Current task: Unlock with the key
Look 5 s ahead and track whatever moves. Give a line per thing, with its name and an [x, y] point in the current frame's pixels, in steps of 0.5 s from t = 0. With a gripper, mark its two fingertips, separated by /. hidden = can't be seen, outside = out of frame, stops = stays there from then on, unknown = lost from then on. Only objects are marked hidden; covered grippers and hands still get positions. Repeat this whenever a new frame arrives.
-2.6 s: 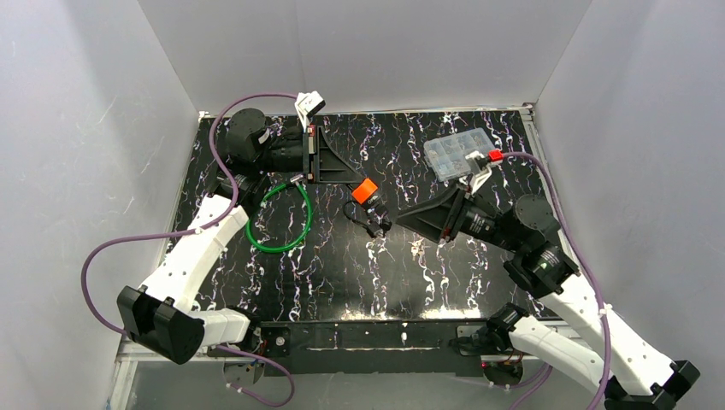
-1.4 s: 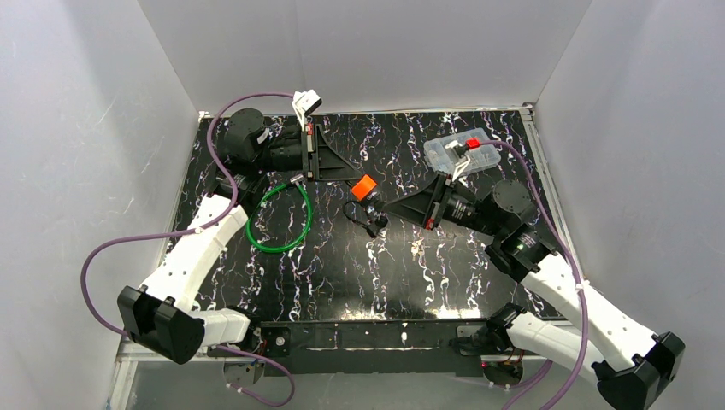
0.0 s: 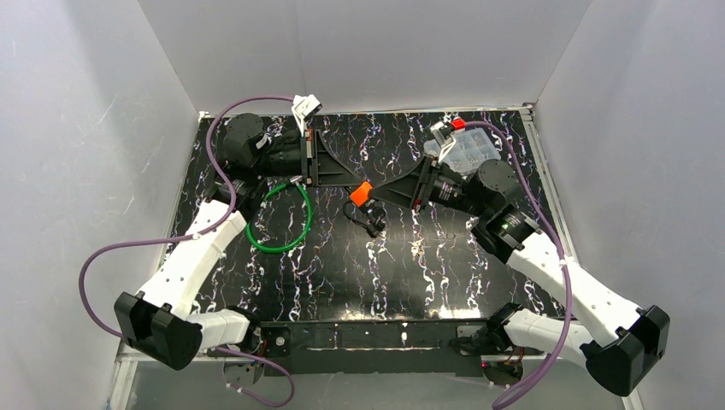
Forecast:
orange padlock: [361, 194] [359, 198] [361, 203] [366, 208] [364, 211] [362, 214] [359, 219] [360, 223] [360, 227] [358, 234] [357, 234]
black-headed keys: [377, 217] [377, 221] [384, 224] [394, 228] [391, 229] [388, 231] [384, 234] [386, 238] [387, 240] [384, 253] [383, 251]
robot's left gripper: [361, 181]/[362, 180] [360, 181]/[360, 181] [359, 187]/[352, 193] [366, 211]/[354, 222] [372, 219]/[366, 230] [365, 226]/[364, 240] [366, 225]/[364, 241] [366, 230]/[364, 237] [368, 236]/[367, 240] [365, 243]/[363, 248] [363, 242]/[362, 248]
robot's right gripper: [370, 189]/[372, 187] [368, 192]/[368, 192] [374, 195]/[374, 195] [375, 199]/[375, 199] [373, 202]/[373, 202] [368, 201]/[368, 201] [364, 209]/[364, 208] [364, 214]/[364, 214] [365, 217]/[365, 217] [363, 206]/[369, 195] [386, 226]/[396, 211]

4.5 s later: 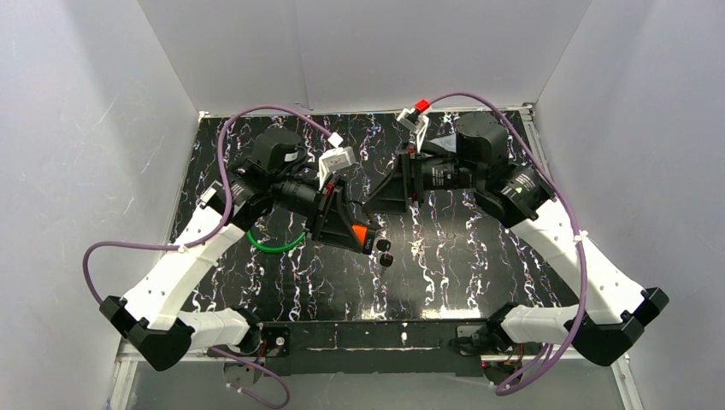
orange padlock: [358, 234] [357, 234] [357, 233] [357, 231] [359, 224] [360, 222] [355, 219] [350, 216] [356, 227] [363, 224] [361, 224]
black-headed keys: [384, 253] [383, 251] [383, 249] [383, 245] [386, 239] [388, 238] [383, 234] [378, 229] [383, 240] stops
robot's left gripper: [365, 243]/[363, 248] [363, 242]/[362, 248] [363, 240]/[362, 246] [363, 237]/[362, 243] [366, 229]/[365, 235] [367, 226]/[366, 232] [363, 220]/[363, 227] [358, 215]/[357, 225] [362, 227]/[362, 236] [370, 220]/[371, 227] [364, 233]/[364, 239]
robot's right gripper: [363, 206]/[370, 195] [386, 226]/[396, 211] [388, 224]/[398, 209] [385, 230]/[387, 218] [383, 228]/[384, 222] [383, 226]/[383, 226] [378, 221]/[378, 221] [372, 218]/[372, 218] [381, 210]/[387, 203] [384, 229]/[391, 211] [416, 208]/[442, 198]

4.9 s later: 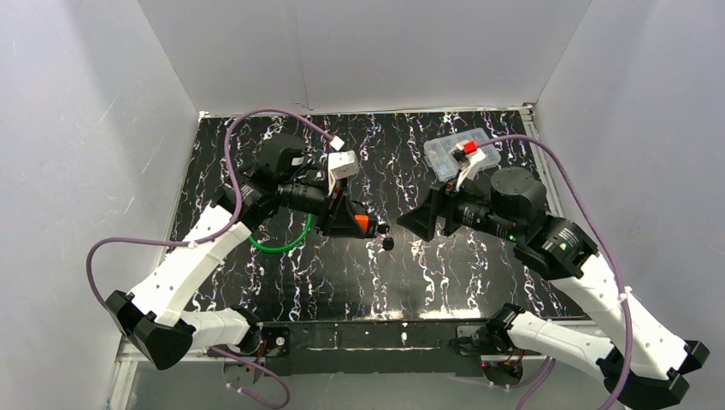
orange padlock: [361, 223] [361, 228] [384, 226] [404, 218] [421, 202] [409, 217] [404, 228] stops
black-headed keys: [386, 238] [387, 240] [402, 239] [417, 231] [433, 212] [427, 216] [426, 231] stops
robot's left gripper: [365, 228]/[366, 233] [366, 233]/[366, 239] [378, 239]/[379, 243] [408, 215]/[410, 218] [420, 207]/[422, 210] [413, 209]/[420, 217] [376, 166]/[390, 179] [284, 178]/[306, 184] [287, 189]/[308, 196] stops
robot's right gripper: [399, 217]/[419, 205] [499, 180]/[534, 185] [475, 172]/[507, 175] [491, 178]/[523, 188] [493, 178]/[524, 189] [498, 175]/[530, 186] [452, 188]/[483, 192] [383, 213]/[411, 205] [358, 212]/[383, 204] [354, 218]/[375, 211] [347, 229]/[366, 223]

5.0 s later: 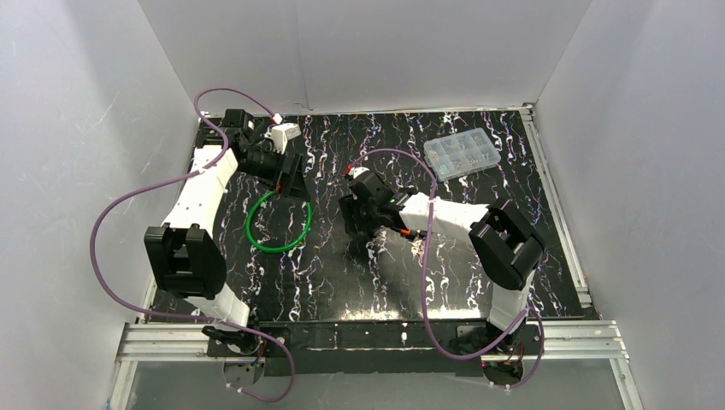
small silver keys: [416, 246] [416, 246] [416, 246] [416, 249] [416, 251] [417, 254] [416, 258] [412, 272] stops
robot's right gripper: [347, 229]/[366, 223] [349, 230]/[367, 223] [344, 240]/[359, 233] [344, 239]/[365, 230] [401, 242]/[422, 241] [415, 241]/[429, 243] [416, 244]/[418, 244] [401, 263]/[408, 263] [400, 254]/[419, 253] [404, 258]/[423, 258] [406, 262]/[421, 263]

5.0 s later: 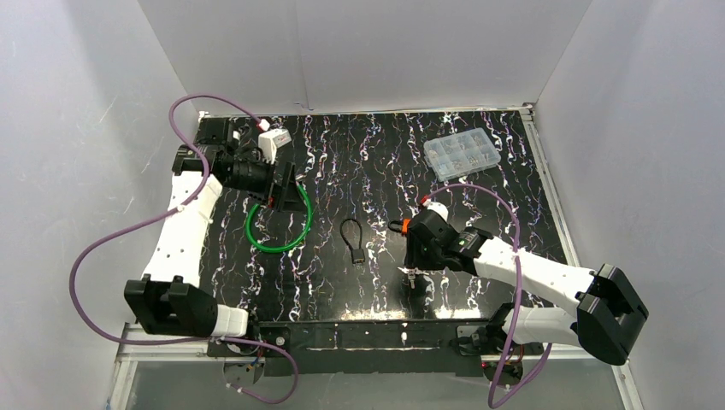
robot's left gripper: [286, 201]/[307, 209] [277, 195]/[302, 203] [280, 205]/[304, 213] [283, 206]/[306, 216] [285, 211]/[308, 221] [287, 209]/[311, 221] [289, 210]/[312, 222] [288, 209]/[312, 223] [300, 221]/[319, 242] [320, 228]/[331, 259] [341, 229]/[347, 268]
robot's right gripper: [406, 262]/[422, 263] [407, 266]/[426, 267] [410, 271]/[423, 272] [408, 268]/[416, 269] [408, 267]/[417, 268] [413, 269]/[420, 270] [414, 270]/[420, 271] [417, 272]/[417, 272] [421, 266]/[421, 266] [415, 254]/[415, 254] [391, 242]/[391, 242]

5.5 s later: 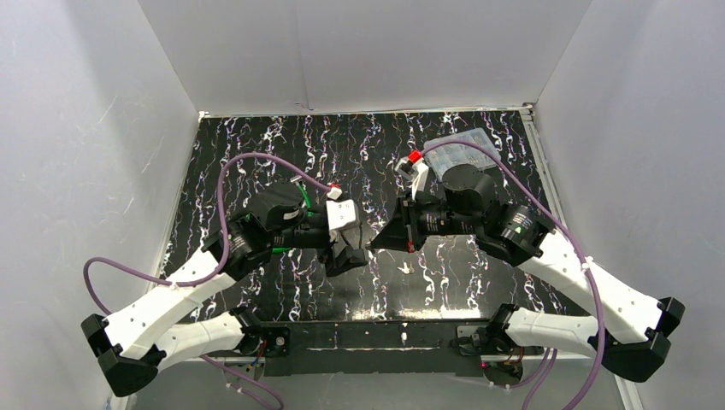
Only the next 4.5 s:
robot's left gripper: [362, 225]/[368, 261] [370, 243]/[370, 252] [366, 253]/[366, 255] [361, 253]/[361, 255] [368, 255]/[368, 257] [367, 255]/[367, 257] [369, 253]/[368, 260] [367, 246]/[367, 265] [374, 243]/[374, 256] [375, 246]/[375, 247]
robot's right gripper: [372, 243]/[372, 243] [367, 246]/[367, 246] [369, 240]/[369, 240] [373, 239]/[375, 235] [367, 247]/[375, 229] [362, 244]/[363, 241] [377, 242]/[377, 242] [381, 235]/[381, 235] [382, 229]/[382, 229] [378, 227]/[378, 227]

